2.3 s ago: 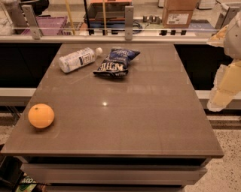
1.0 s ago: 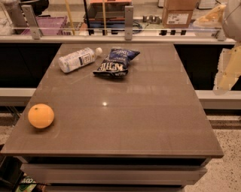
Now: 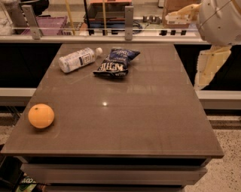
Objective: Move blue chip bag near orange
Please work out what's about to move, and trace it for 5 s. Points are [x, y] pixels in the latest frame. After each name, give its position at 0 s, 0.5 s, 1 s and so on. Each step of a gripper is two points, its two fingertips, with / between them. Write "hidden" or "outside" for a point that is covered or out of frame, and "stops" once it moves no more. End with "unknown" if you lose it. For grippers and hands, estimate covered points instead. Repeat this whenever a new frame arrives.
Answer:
robot gripper: [166, 17]/[197, 88] [159, 16]/[181, 87] [157, 12]/[178, 85] [151, 12]/[175, 79] [145, 14]/[170, 73] [137, 16]/[162, 72] [129, 19]/[153, 71] [121, 24]/[146, 71] [116, 32]/[142, 75] [113, 35]/[140, 75] [109, 38]/[139, 75]

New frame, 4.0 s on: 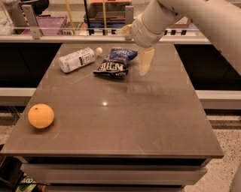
blue chip bag: [116, 63] [116, 63] [116, 63] [116, 63] [116, 63] [116, 63] [116, 63] [115, 61] [114, 59] [113, 59] [114, 57]
robot gripper: [116, 32]/[142, 75] [113, 35]/[140, 75] [109, 38]/[139, 75] [105, 41]/[137, 76] [101, 44]/[135, 74] [98, 48]/[133, 75] [98, 55]/[133, 75] [103, 59]/[125, 69] [105, 60]/[120, 65] [104, 60]/[119, 66] [105, 58]/[121, 63]

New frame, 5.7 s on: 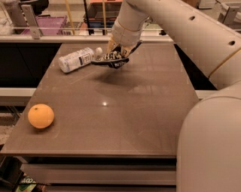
blue chip bag: [117, 52] [118, 52] [115, 55] [109, 62] [107, 71] [106, 85] [106, 96] [105, 97] [104, 98] [103, 98] [102, 99]
robot gripper: [108, 53]/[124, 57] [108, 54]/[124, 58] [105, 56]/[122, 61] [98, 63]/[117, 69] [94, 71]/[114, 79] [94, 85]/[113, 94] [95, 97]/[112, 107] [93, 99]/[111, 108] [92, 100]/[110, 109] [91, 100]/[109, 110] [91, 101]/[108, 110]

